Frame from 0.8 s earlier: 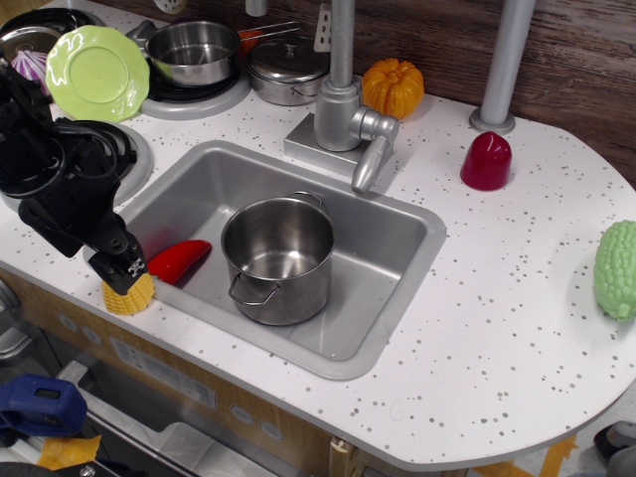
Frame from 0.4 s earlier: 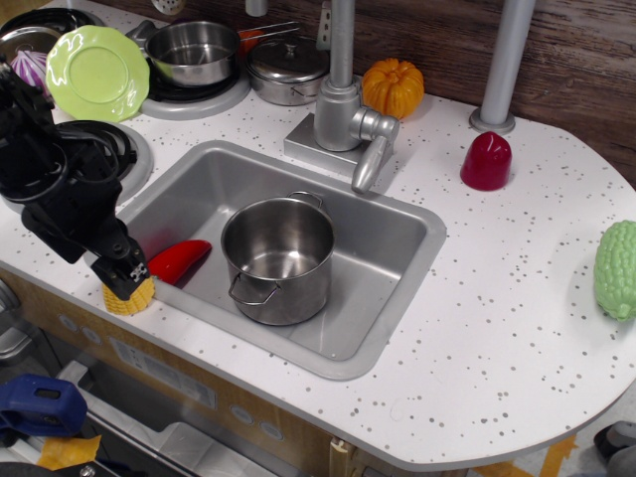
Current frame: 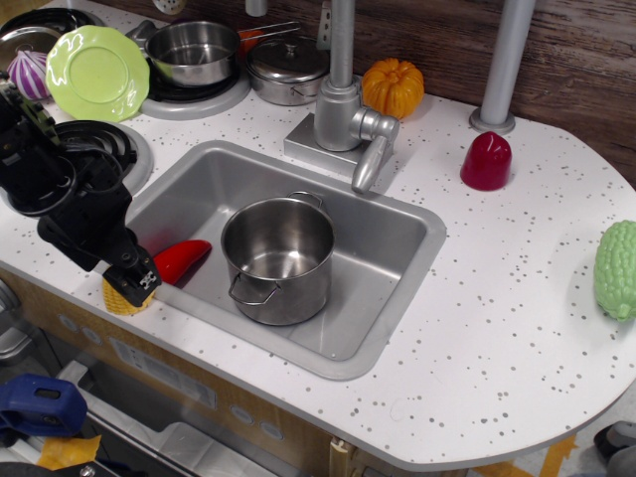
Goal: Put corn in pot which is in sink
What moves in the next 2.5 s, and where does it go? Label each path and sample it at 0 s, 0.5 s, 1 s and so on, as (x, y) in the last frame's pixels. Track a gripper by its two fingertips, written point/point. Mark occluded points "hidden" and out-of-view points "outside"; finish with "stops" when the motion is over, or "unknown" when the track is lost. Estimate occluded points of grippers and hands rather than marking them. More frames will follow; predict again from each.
yellow toy corn: (128, 291) (134, 285) (165, 257) (197, 229) (234, 215) (271, 223)
black robot gripper: (146, 298)/(94, 264) (157, 296)/(110, 270) (190, 268)/(144, 242) (223, 240)/(178, 214) (260, 226)/(217, 202) (295, 232)/(254, 211)

